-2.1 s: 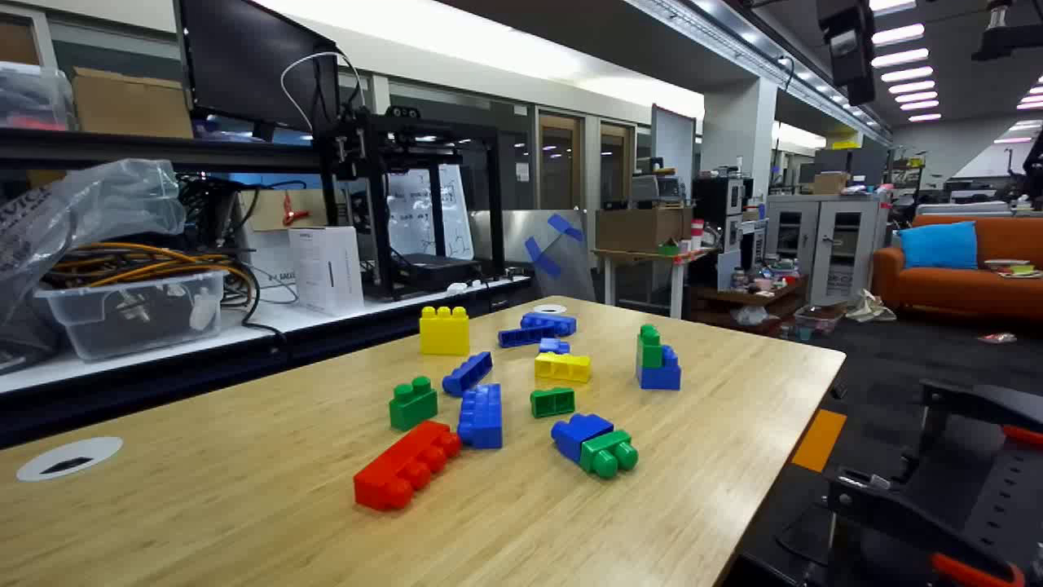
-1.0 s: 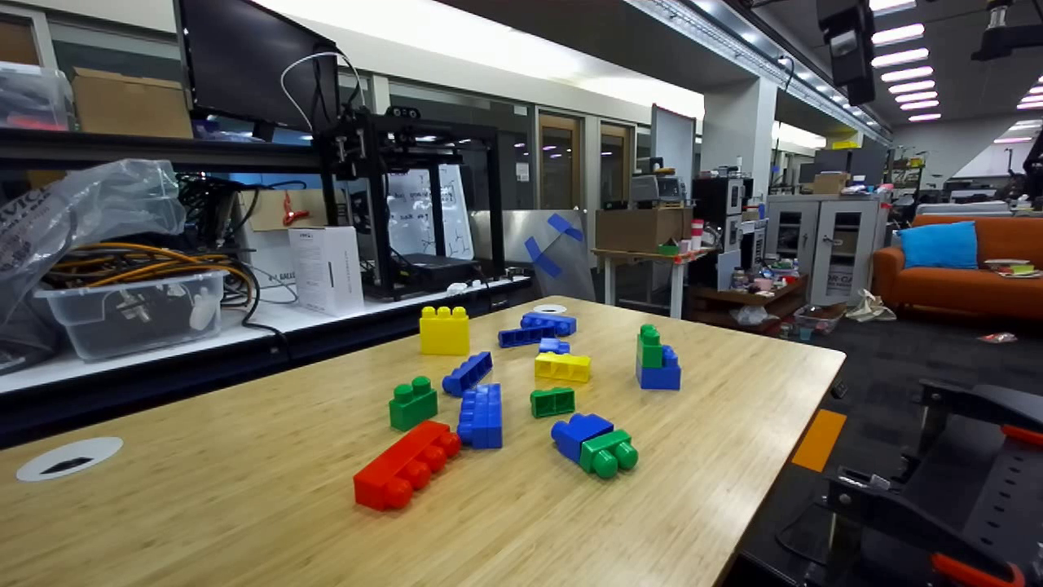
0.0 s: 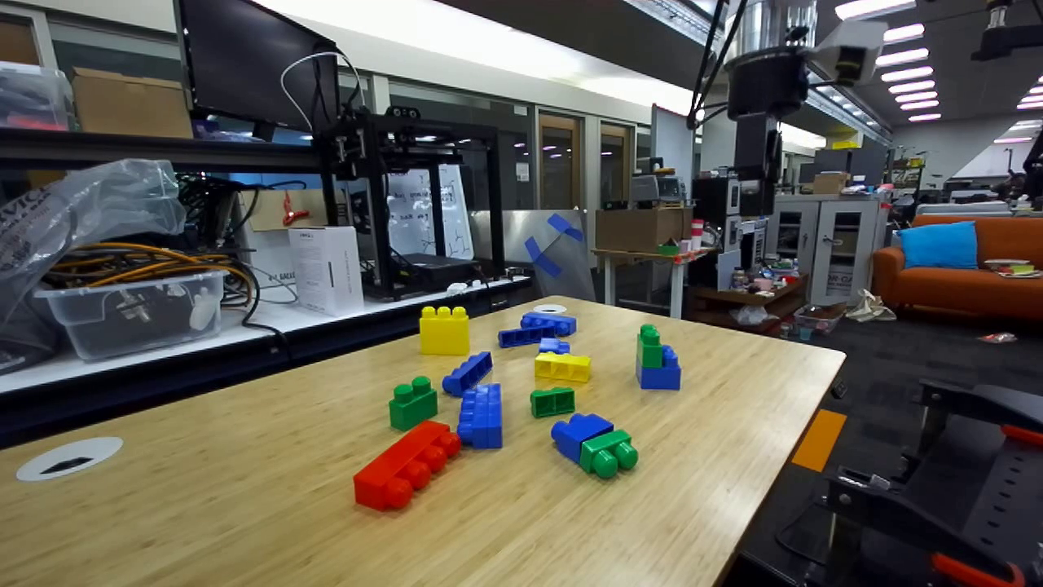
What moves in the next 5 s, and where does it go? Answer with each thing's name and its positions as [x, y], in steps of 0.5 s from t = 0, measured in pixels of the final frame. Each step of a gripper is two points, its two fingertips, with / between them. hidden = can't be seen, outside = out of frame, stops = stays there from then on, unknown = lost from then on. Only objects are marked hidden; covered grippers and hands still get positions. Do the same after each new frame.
gripper: [760, 214]/[750, 216] [727, 241]/[720, 247] [727, 238]/[720, 244] [715, 263]/[711, 271] [688, 281]/[688, 291] [673, 305]/[680, 317] [658, 316]/[667, 330] [656, 317]/[666, 331] [656, 321]/[666, 335] [654, 332]/[664, 349] [649, 336]/[661, 356]

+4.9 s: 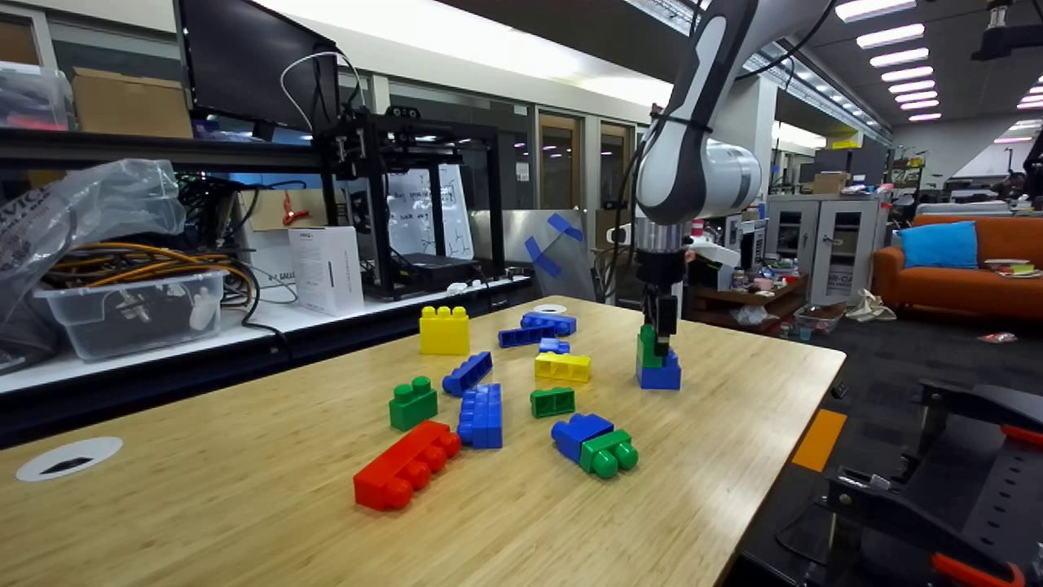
green and blue block stack: [657, 362] [657, 362] [656, 362] [648, 359] [615, 338] [569, 316] [539, 317] [518, 329] [508, 340] [510, 348] [514, 356]
gripper: [649, 335]/[661, 354] [652, 343]/[664, 363] [654, 351]/[664, 367] [653, 351]/[662, 366] [615, 326]/[624, 341] [566, 310]/[575, 324] [538, 306]/[545, 318] [518, 324]/[524, 335] [507, 332]/[510, 343] [517, 347]/[520, 358] [519, 355]/[523, 366]

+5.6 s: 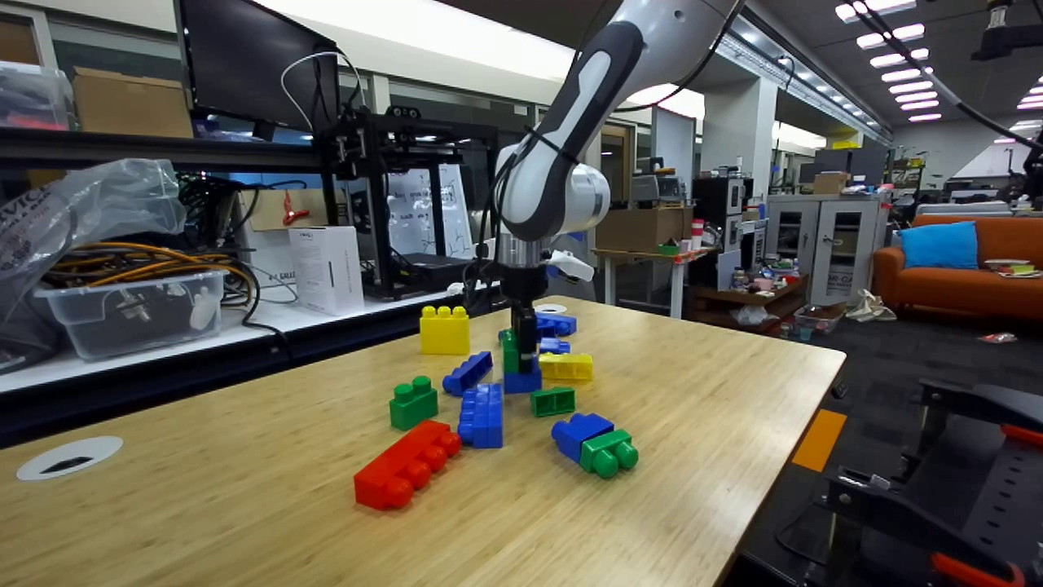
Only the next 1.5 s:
gripper: [520, 357]/[526, 371] [530, 358]/[543, 379] [542, 319]/[555, 340] [584, 292]/[588, 311]

